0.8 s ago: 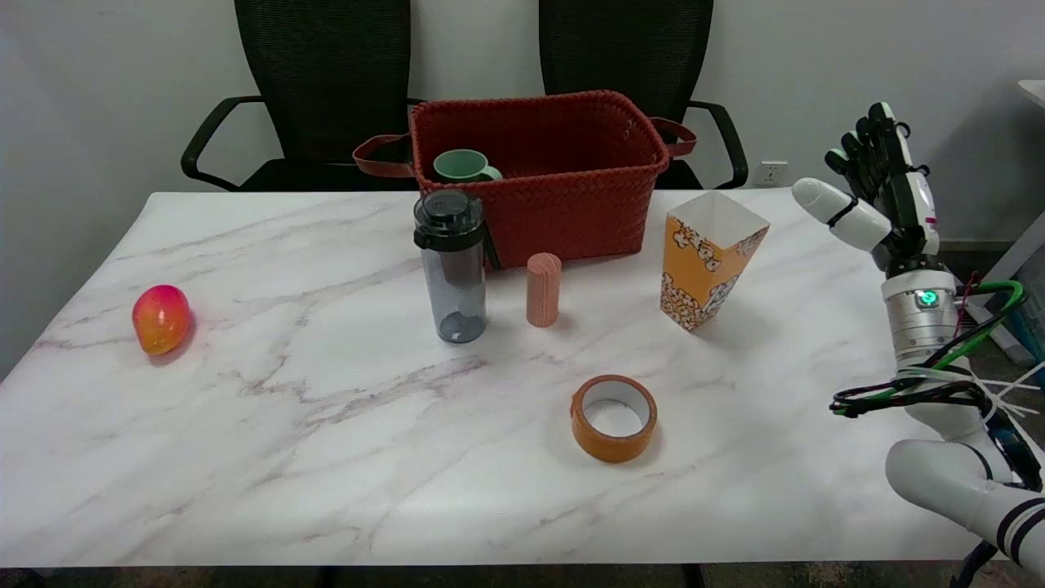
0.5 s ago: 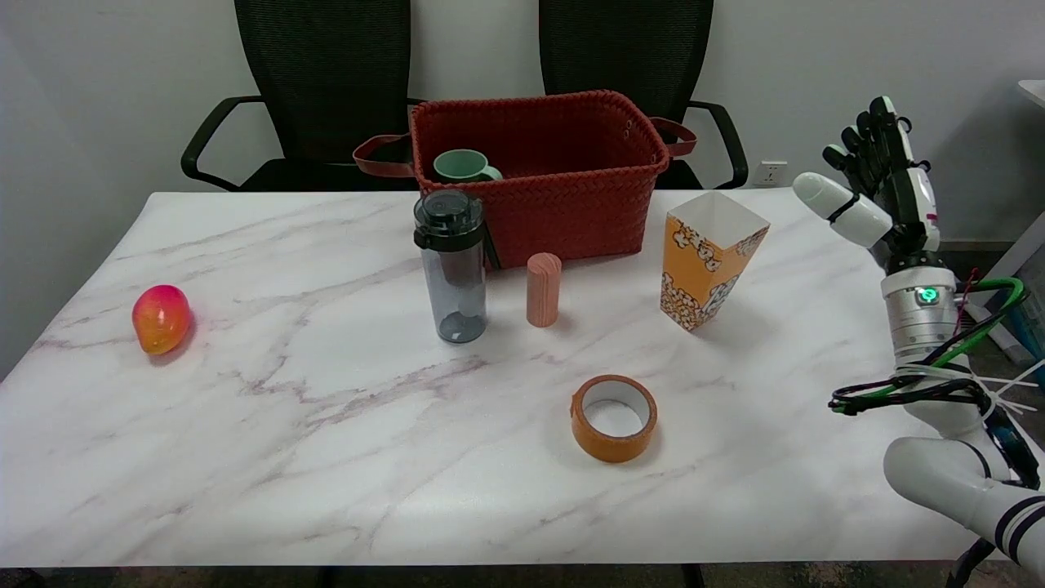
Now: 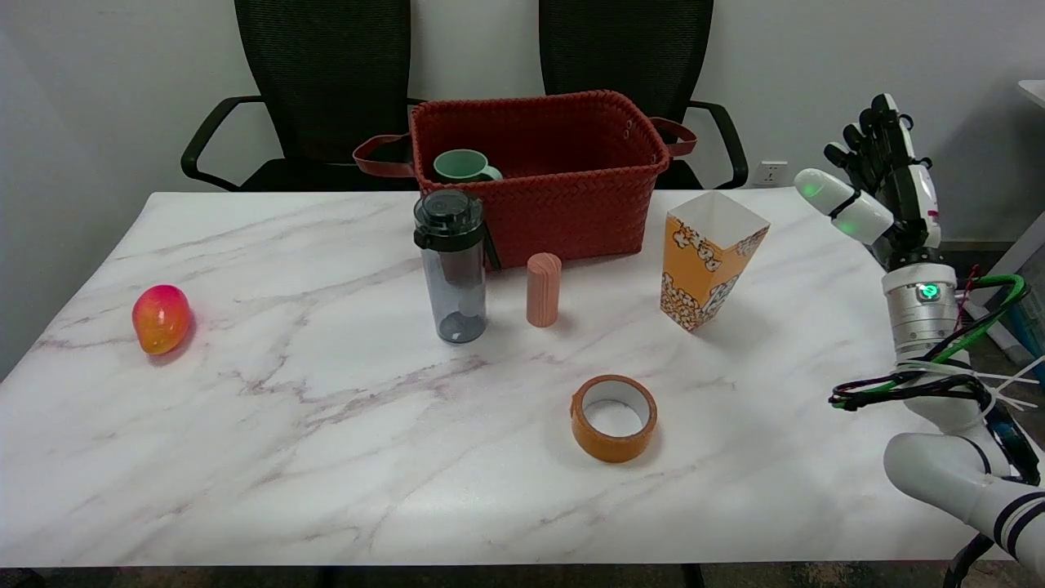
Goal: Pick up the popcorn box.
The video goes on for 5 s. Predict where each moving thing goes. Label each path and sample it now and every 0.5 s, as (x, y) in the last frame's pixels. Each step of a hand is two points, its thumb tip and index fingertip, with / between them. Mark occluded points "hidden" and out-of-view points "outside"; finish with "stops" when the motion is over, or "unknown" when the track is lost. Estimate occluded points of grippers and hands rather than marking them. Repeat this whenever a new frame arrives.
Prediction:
five-fingered robot hand: (800, 178)/(882, 98) (791, 195)/(862, 122) (782, 212)/(842, 146) (762, 227)/(814, 171) (739, 238)/(783, 191) (742, 237)/(781, 195) (751, 234)/(787, 195) (759, 230)/(792, 196) (756, 251)/(801, 201) (743, 280)/(794, 208) (728, 292)/(780, 218)

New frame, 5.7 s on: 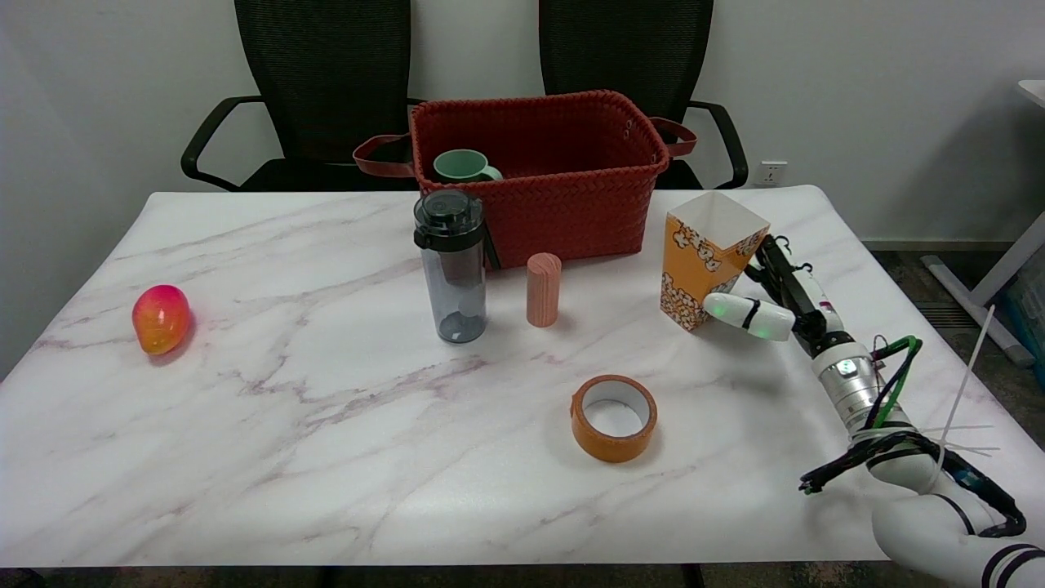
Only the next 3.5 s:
orange popcorn box: (709, 258) (709, 258) (709, 258) (709, 258) (714, 261) (718, 263) (725, 257) (731, 242)
five-fingered robot hand: (709, 302)/(759, 234) (700, 292)/(749, 232) (689, 284)/(740, 230) (681, 281)/(728, 235) (685, 278)/(732, 240) (689, 278)/(735, 243) (696, 271)/(744, 238) (702, 260)/(753, 224)

